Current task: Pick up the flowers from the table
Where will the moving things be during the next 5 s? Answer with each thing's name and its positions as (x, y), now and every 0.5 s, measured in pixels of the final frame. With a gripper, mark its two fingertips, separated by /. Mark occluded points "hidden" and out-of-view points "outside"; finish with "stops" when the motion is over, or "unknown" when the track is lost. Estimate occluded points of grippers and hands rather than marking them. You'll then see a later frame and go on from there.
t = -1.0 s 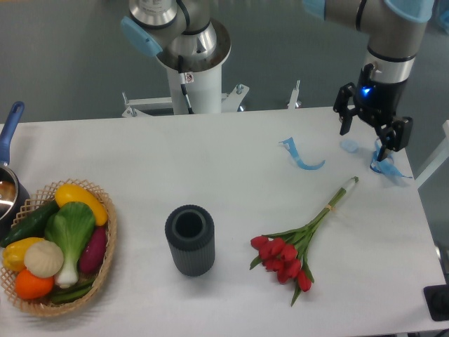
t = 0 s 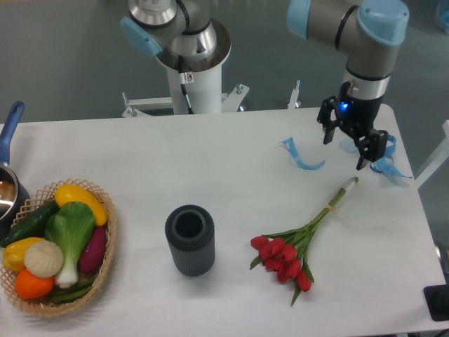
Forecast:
red tulip bouquet: (295, 246) (295, 246) (295, 246) (295, 246) (295, 246) (295, 246) (293, 244) (293, 244) (290, 245) (266, 238) (258, 207)
gripper: (359, 166)/(329, 142) (339, 182)/(311, 158) (326, 210)/(297, 186) (336, 220)/(304, 199) (334, 229)/(302, 208) (323, 229)/(294, 208) (316, 226)/(301, 215) (313, 222)/(308, 219) (315, 219)/(312, 217) (281, 223)/(276, 220) (268, 199)/(263, 196)

